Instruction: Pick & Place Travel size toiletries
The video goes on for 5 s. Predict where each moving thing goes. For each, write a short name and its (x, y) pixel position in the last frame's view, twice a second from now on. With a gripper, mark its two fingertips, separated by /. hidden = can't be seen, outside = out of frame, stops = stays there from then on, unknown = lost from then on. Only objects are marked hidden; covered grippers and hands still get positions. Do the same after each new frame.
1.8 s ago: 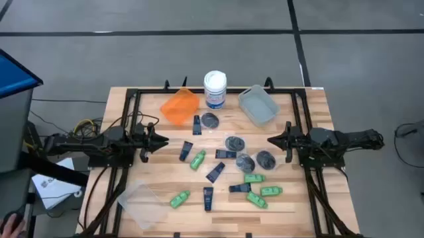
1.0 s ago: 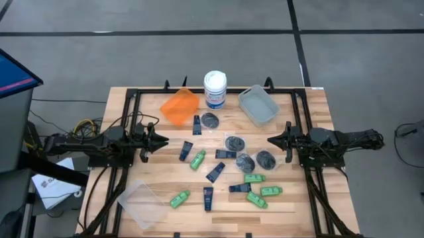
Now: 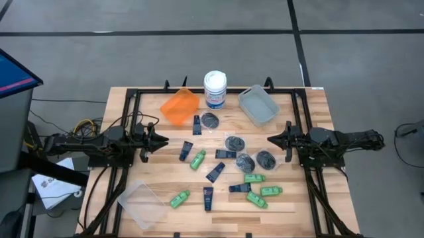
robot's left gripper: (169, 140)/(169, 143) (169, 139)/(168, 143) (169, 138)/(168, 142) (158, 133)/(156, 137) (161, 131)/(160, 135) (181, 134)/(181, 142) (195, 135)/(198, 147) (198, 141)/(203, 152) (199, 146)/(205, 157) (195, 148)/(202, 158) (195, 151)/(201, 158)

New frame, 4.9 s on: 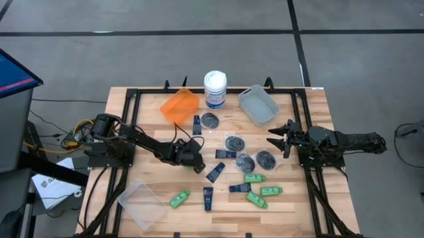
green bottle: (195, 161) (193, 162) (190, 163) (178, 175) (160, 194) (150, 206) hidden hidden hidden hidden hidden
robot's left gripper: (194, 151)/(202, 158) (195, 152)/(199, 156) (197, 155)/(200, 160) (186, 177)/(186, 184) (170, 197)/(171, 204) (151, 200)/(154, 206) (144, 197)/(147, 202) (140, 192)/(144, 197) (140, 190)/(144, 195) (140, 190)/(144, 196) (137, 192)/(143, 200)

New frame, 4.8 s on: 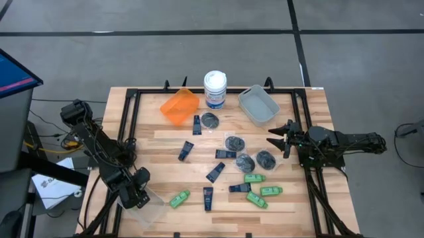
robot's left gripper: (137, 190)/(143, 198) (139, 194)/(144, 201) (164, 184)/(164, 190) (190, 159)/(188, 168) (202, 171)/(203, 182) (191, 174)/(195, 184) (180, 178)/(185, 189) (181, 180)/(186, 190) (183, 181)/(188, 191) (184, 182)/(190, 192) (183, 187)/(188, 198)

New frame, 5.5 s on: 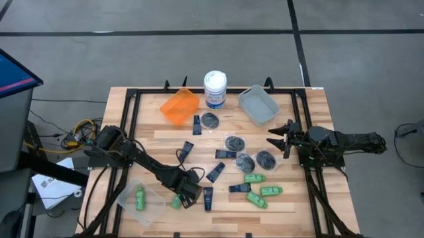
green bottle: (179, 199) (175, 196) (178, 196) (167, 196) (154, 206) hidden hidden (148, 214) (152, 213) stops
robot's left gripper: (182, 187)/(186, 195) (182, 188)/(184, 192) (190, 185)/(192, 188) (175, 185)/(177, 188) (164, 196)/(166, 200) (157, 198)/(159, 202) (156, 200)/(158, 203) (157, 200)/(159, 203) (157, 199)/(160, 204) (160, 195)/(163, 201) (182, 159)/(185, 168)
robot's right gripper: (266, 139)/(268, 131) (266, 139)/(268, 131) (266, 139)/(268, 131) (266, 139)/(268, 131) (266, 139)/(268, 131) (266, 139)/(268, 131) (266, 139)/(268, 131) (266, 139)/(268, 131) (266, 139)/(268, 131) (266, 139)/(268, 131) (266, 148)/(266, 139)

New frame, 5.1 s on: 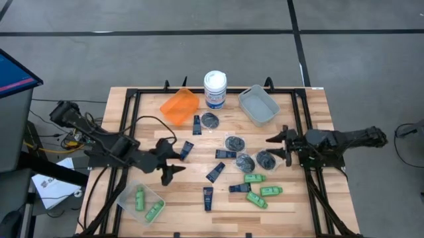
green bottle: (271, 191) (271, 191) (271, 191) (271, 191) (271, 191) (271, 191) (269, 191) (268, 190) (267, 189) (255, 183) (238, 173)
robot's left gripper: (183, 157)/(186, 167) (183, 156)/(186, 168) (184, 155)/(186, 168) (184, 155)/(186, 168) (183, 155)/(186, 168) (184, 155)/(186, 168) (183, 155)/(186, 168) (183, 156)/(186, 169) (184, 156)/(186, 169) (185, 156)/(187, 168) (199, 155)/(200, 169)
robot's right gripper: (266, 151)/(265, 142) (265, 164)/(264, 155) (273, 185)/(273, 177) (278, 197)/(277, 184) (282, 193)/(283, 181) (279, 193)/(279, 181) (279, 193)/(278, 182) (276, 192)/(276, 184) (276, 190)/(276, 186) (267, 187)/(267, 183) (244, 172)/(243, 168)

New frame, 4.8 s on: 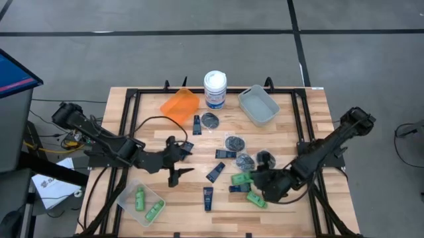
green bottle: (242, 178) (231, 167) (229, 165) (226, 165) (225, 164) (225, 163) (223, 162) (223, 161) (223, 160) (223, 155) (213, 160)
robot's left gripper: (193, 154)/(195, 168) (213, 154)/(214, 168) (220, 152)/(220, 166) (221, 159)/(218, 173) (222, 161)/(217, 171) (223, 159)/(218, 165) (224, 160)/(219, 164) (223, 160)/(220, 162) (222, 160)/(220, 162) (221, 153)/(219, 156) (212, 157)/(212, 161)
robot's right gripper: (250, 176)/(249, 172) (239, 166)/(239, 162) (238, 163)/(238, 159) (234, 164)/(233, 160) (233, 163)/(232, 159) (231, 162)/(231, 158) (230, 159)/(229, 155) (230, 159)/(229, 155) (230, 160)/(229, 155) (232, 164)/(230, 152) (240, 160)/(239, 148)

